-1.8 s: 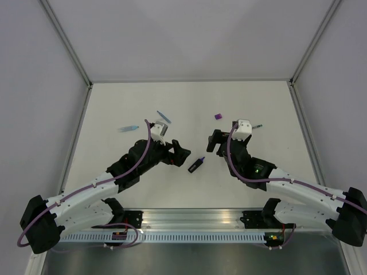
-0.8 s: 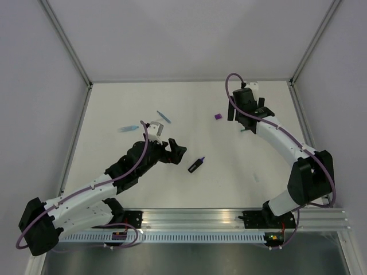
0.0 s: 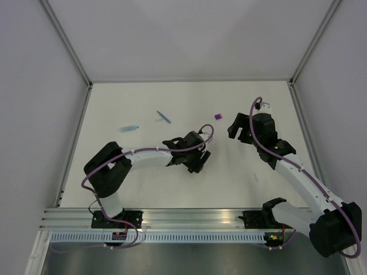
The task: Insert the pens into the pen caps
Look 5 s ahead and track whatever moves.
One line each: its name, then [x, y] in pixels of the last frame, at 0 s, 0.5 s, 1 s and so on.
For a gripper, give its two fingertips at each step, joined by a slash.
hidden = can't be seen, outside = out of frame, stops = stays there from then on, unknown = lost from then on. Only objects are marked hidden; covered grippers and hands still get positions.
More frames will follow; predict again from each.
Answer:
black highlighter with purple tip: [196, 165] [195, 164] [191, 165] [190, 160] [192, 159] [193, 158] [192, 158] [192, 158] [192, 157] [191, 155] [187, 150]
robot's left gripper: [191, 160]/[201, 168] [194, 158]/[201, 164] [194, 160]/[198, 163] [192, 155]/[196, 158] [193, 154]/[197, 157] [194, 153]/[198, 155] [194, 152]/[198, 155] [194, 153]/[197, 155] [193, 153]/[197, 155] [193, 151]/[197, 154] [184, 145]/[188, 146]
robot's right gripper: [229, 129]/[246, 133] [230, 128]/[246, 132] [228, 129]/[243, 133] [217, 137]/[228, 140] [203, 145]/[212, 146] [198, 151]/[204, 151] [196, 150]/[201, 150] [196, 150]/[197, 150] [196, 149]/[196, 149] [195, 147]/[200, 147] [196, 146]/[203, 144]

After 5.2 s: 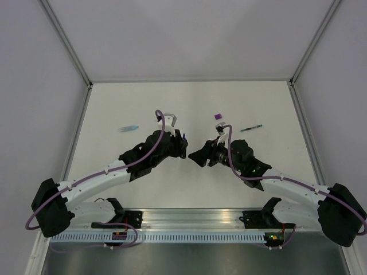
black highlighter with purple tip: [184, 146] [187, 148] [190, 144] [185, 152] [189, 152] [192, 151] [208, 144] [235, 142] [244, 141] stops
robot's left gripper: [182, 142]/[187, 143] [185, 145]/[189, 145] [181, 144]/[192, 145] [184, 144]/[192, 148] [193, 151]/[195, 153] [193, 152]/[197, 157] [179, 112]/[196, 120] [201, 104]/[215, 109] [209, 113]/[219, 119] [212, 109]/[223, 111] [214, 109]/[222, 106]
robot's right gripper: [189, 155]/[197, 152] [186, 156]/[191, 153] [190, 151]/[190, 151] [185, 160]/[185, 160] [183, 167]/[184, 164] [183, 166]/[183, 166] [212, 139]/[212, 139] [235, 140]/[236, 140] [234, 142]/[235, 142] [235, 143]/[236, 143] [238, 143]/[239, 143]

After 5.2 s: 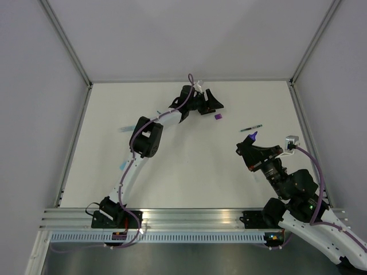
black highlighter with purple tip: [247, 143] [247, 143] [247, 143] [247, 143] [247, 143] [247, 143] [250, 142] [250, 142] [251, 142] [258, 142] [268, 143]
purple pen cap: [218, 116] [220, 119] [223, 127] [228, 138] [227, 150] [225, 160] stops
robot's left gripper: [216, 111]/[223, 107] [220, 115]/[227, 111] [226, 123]/[233, 121] [230, 136]/[235, 137] [232, 150]/[236, 151] [227, 154]/[232, 157] [210, 125]/[225, 125] [202, 135]/[218, 127] [206, 148]/[217, 137] [212, 158]/[221, 147] [224, 169]/[232, 157]
robot's right gripper: [238, 143]/[239, 143] [238, 143]/[239, 143] [238, 144]/[239, 143] [238, 144]/[238, 143] [238, 144]/[239, 143] [238, 143]/[239, 143] [243, 142]/[243, 142] [243, 141]/[244, 141] [244, 141]/[245, 141] [248, 141]/[249, 141] [260, 141]/[260, 141]

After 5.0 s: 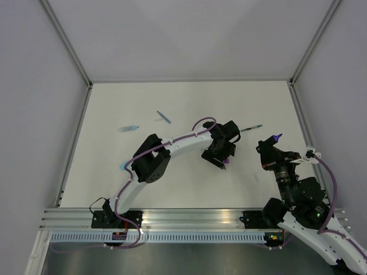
black highlighter with purple tip: [269, 143] [274, 144] [276, 144] [276, 144] [276, 144] [276, 144] [276, 144] [276, 144] [277, 144] [277, 144] [267, 143]
purple pen cap: [225, 160] [225, 160] [225, 160] [225, 160] [225, 160] [226, 159] [226, 158] [226, 159] [227, 159] [226, 160] [215, 160]
robot's left gripper: [224, 169]/[232, 157] [225, 170]/[232, 158] [223, 168]/[228, 158] [224, 165]/[228, 158] [222, 164]/[226, 158] [223, 160]/[224, 157] [220, 161]/[224, 152] [222, 165]/[227, 156] [223, 164]/[228, 155] [224, 164]/[227, 159] [219, 164]/[221, 160]
robot's right gripper: [261, 141]/[261, 141] [266, 141]/[267, 142] [267, 141]/[268, 142] [268, 142]/[269, 142] [268, 142]/[269, 142] [268, 142]/[269, 142] [268, 141]/[268, 142] [268, 142]/[269, 142] [268, 142]/[269, 142] [268, 142]/[269, 142] [265, 141]/[266, 141]

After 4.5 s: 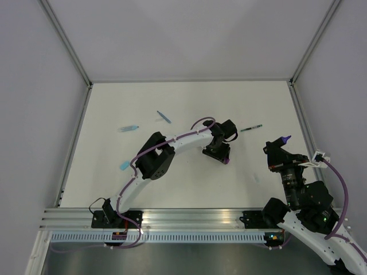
black highlighter with purple tip: [277, 144] [267, 142] [227, 147] [209, 155] [207, 154] [207, 153] [206, 153] [205, 154] stops
purple pen cap: [226, 160] [215, 159] [206, 127] [204, 129] [203, 134] [202, 136] [202, 136] [202, 136] [200, 139] stops
robot's left gripper: [224, 164]/[226, 159] [217, 163]/[219, 160] [205, 126]/[208, 123] [202, 126]/[205, 125] [202, 133]/[206, 133] [201, 136]/[204, 135] [200, 135]/[204, 134] [200, 135]/[204, 134] [199, 138]/[202, 138] [200, 141]/[203, 142] [197, 146]/[207, 149]
robot's right gripper: [268, 142]/[269, 142] [264, 141]/[264, 141] [220, 148]/[221, 148] [204, 158]/[205, 158] [203, 157]/[204, 156] [202, 156]/[203, 155] [201, 156]/[201, 155] stops

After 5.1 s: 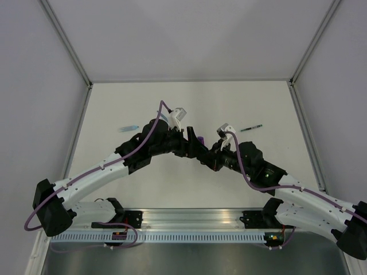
black highlighter with purple tip: [202, 153] [201, 159] [200, 164] [199, 166] [198, 162] [198, 161] [197, 159] [196, 157] [195, 154] [193, 151] [195, 138]
purple pen cap: [201, 142] [199, 148] [198, 154] [199, 157] [198, 154] [197, 152] [196, 150] [194, 148] [192, 145] [190, 142] [193, 128]
robot's left gripper: [196, 147]/[208, 150] [192, 143]/[202, 151] [199, 147]/[204, 156] [205, 153]/[205, 154] [205, 148]/[205, 149] [203, 148]/[203, 150] [202, 147]/[202, 149] [200, 147]/[200, 148] [199, 142]/[199, 144] [196, 140]/[196, 142] [196, 131]/[199, 139]
robot's right gripper: [198, 156]/[199, 155] [198, 160]/[198, 160] [195, 170]/[195, 169] [194, 171]/[195, 170] [192, 165]/[192, 164] [194, 164]/[194, 163] [195, 162]/[195, 161] [193, 161]/[193, 159] [192, 156]/[192, 154] [190, 153]/[190, 151] [189, 138]/[190, 137]

